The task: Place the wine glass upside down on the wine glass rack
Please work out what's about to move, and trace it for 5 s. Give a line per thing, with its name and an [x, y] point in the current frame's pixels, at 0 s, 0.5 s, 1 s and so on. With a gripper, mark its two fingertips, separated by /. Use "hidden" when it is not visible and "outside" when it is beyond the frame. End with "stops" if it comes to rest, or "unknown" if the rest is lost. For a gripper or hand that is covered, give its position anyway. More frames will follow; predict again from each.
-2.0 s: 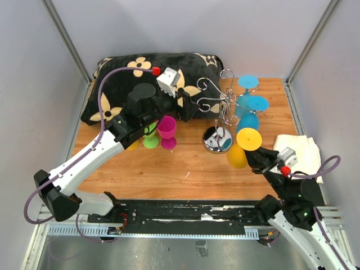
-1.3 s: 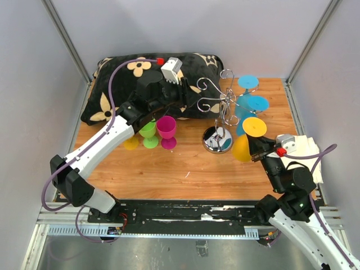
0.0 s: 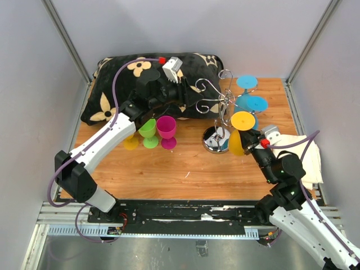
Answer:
yellow wine glass: [240, 133] [239, 131] [243, 130] [241, 128] [234, 127] [225, 128] [218, 129] [216, 133] [213, 135] [214, 136] [216, 137]
blue wine glass: [245, 96] [241, 93] [241, 93] [241, 94] [241, 95] [244, 100] [245, 103] [248, 108] stops
blue wine glass: [251, 115] [250, 112] [250, 112] [250, 113] [250, 114] [248, 121] [246, 125] [245, 132] stops
robot's right gripper: [238, 125]/[240, 124] [237, 124]/[239, 123] [240, 124]/[243, 123] [239, 122]/[241, 121] [231, 120]/[233, 118] [222, 121]/[224, 119] [215, 123]/[217, 122] [212, 129]/[213, 127] [209, 130]/[211, 128] [209, 132]/[211, 129] [209, 134]/[211, 131]

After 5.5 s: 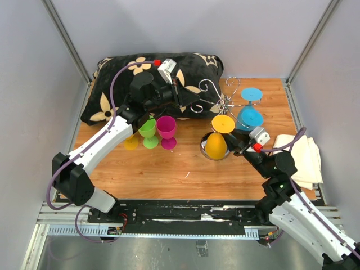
yellow wine glass: [219, 138] [217, 137] [218, 136] [218, 136] [218, 137] [218, 137] [218, 137] [218, 137] [218, 138] [220, 140] [228, 146]
chrome wine glass rack: [220, 119] [220, 119] [220, 119] [220, 119] [220, 119] [220, 119] [220, 119] [220, 119] [219, 120] [216, 122] [210, 127]
blue wine glass: [249, 107] [249, 107] [249, 107] [249, 107] [249, 107] [249, 107] [249, 107] [248, 107] [247, 106] [241, 105] [227, 104]
robot's left gripper: [199, 97]/[199, 97] [199, 97]/[199, 98] [196, 98]/[201, 100] [185, 91]/[196, 95] [148, 113]/[163, 117] [127, 135]/[142, 138] [129, 141]/[144, 144] stops
robot's right gripper: [220, 129]/[224, 126] [218, 135]/[229, 125] [224, 147]/[237, 133] [241, 151]/[260, 140] [263, 136]/[285, 130] [227, 105]/[246, 103] [223, 95]/[234, 95] [222, 95]/[228, 95] [224, 95]/[225, 95] [220, 98]/[221, 98] [215, 105]/[215, 104]

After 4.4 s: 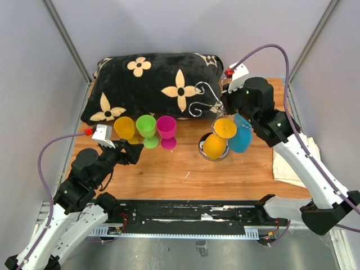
yellow wine glass: [219, 139] [227, 146] [231, 145] [230, 141] [229, 138] [228, 137] [228, 137] [228, 137] [228, 137] [227, 137] [231, 132]
chrome wine glass rack: [217, 121] [211, 126] [203, 131] stops
blue wine glass: [243, 105] [229, 104] [213, 103] [209, 102] [206, 100] stops
blue wine glass: [245, 130] [243, 127] [235, 121] [232, 117] [229, 114] [228, 113] [228, 113] [228, 113] [228, 113] [227, 113] [227, 109]
robot's right gripper: [221, 97]/[222, 97] [215, 105]/[215, 104] [206, 113]/[206, 112] [203, 115]/[203, 113] [201, 112]/[201, 98] [186, 115]/[196, 97] [190, 102]/[210, 97] [200, 102]/[216, 102] [197, 106]/[210, 106] [200, 109]/[209, 109] [202, 107]/[211, 106]

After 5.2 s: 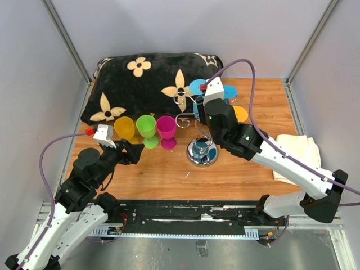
yellow wine glass: [234, 128] [243, 125] [246, 120] [251, 120] [253, 119] [254, 118] [258, 118] [261, 118] [264, 119] stops
chrome wine glass rack: [202, 130] [208, 129] [213, 126] [217, 125] [218, 125] [220, 124] [225, 123] [228, 124] stops
blue wine glass: [201, 98] [205, 98] [208, 97] [214, 94] [215, 95] [216, 94] [220, 93] [224, 94] [225, 97] stops
blue wine glass: [227, 106] [232, 102] [233, 100] [239, 99] [240, 98] [241, 98] [245, 97] [248, 97] [249, 99] stops
robot's right gripper: [203, 105]/[212, 103] [214, 101]/[222, 97] [218, 100]/[226, 95] [227, 97]/[234, 93] [227, 98]/[234, 94] [227, 99]/[234, 94] [232, 96]/[240, 92] [239, 97]/[247, 93] [237, 102]/[245, 97] [236, 98]/[252, 88] [247, 104]/[271, 94]

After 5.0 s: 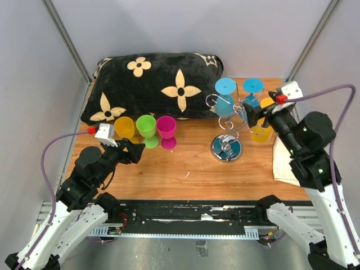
robot's left gripper: [129, 141]/[144, 143] [130, 141]/[146, 143] [131, 140]/[148, 141] [131, 140]/[149, 141] [130, 140]/[148, 141] [127, 139]/[146, 140] [125, 139]/[143, 140] [122, 140]/[140, 141] stops
robot's right gripper: [245, 103]/[268, 92] [261, 137]/[285, 130] [251, 162]/[273, 156] [240, 173]/[258, 161] [231, 174]/[245, 158] [211, 179]/[222, 157] [183, 178]/[195, 158] [170, 161]/[185, 145] [164, 148]/[181, 136] [159, 143]/[175, 132] [160, 138]/[177, 129]

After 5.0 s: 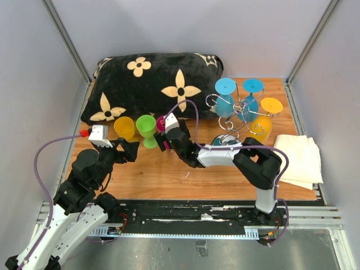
magenta wine glass: [167, 132] [167, 130] [168, 130] [168, 130] [168, 130] [170, 128] [171, 131] [172, 144] [180, 151] [188, 145] [188, 145]
robot's left gripper: [120, 140]/[138, 141] [120, 140]/[138, 141] [121, 140]/[139, 141] [120, 140]/[138, 141] [120, 140]/[138, 140] [120, 140]/[138, 140] [120, 140]/[138, 140] [118, 140]/[136, 140] [122, 142]/[135, 142] [144, 138]/[152, 136] [165, 145]/[171, 144]
robot's right gripper: [161, 138]/[178, 129] [160, 136]/[177, 128] [162, 134]/[175, 128] [165, 137]/[178, 129] [158, 133]/[175, 123] [162, 130]/[176, 121] [166, 132]/[179, 123] [164, 146]/[177, 135] [168, 155]/[183, 141] [172, 149]/[188, 133] [172, 149]/[188, 133]

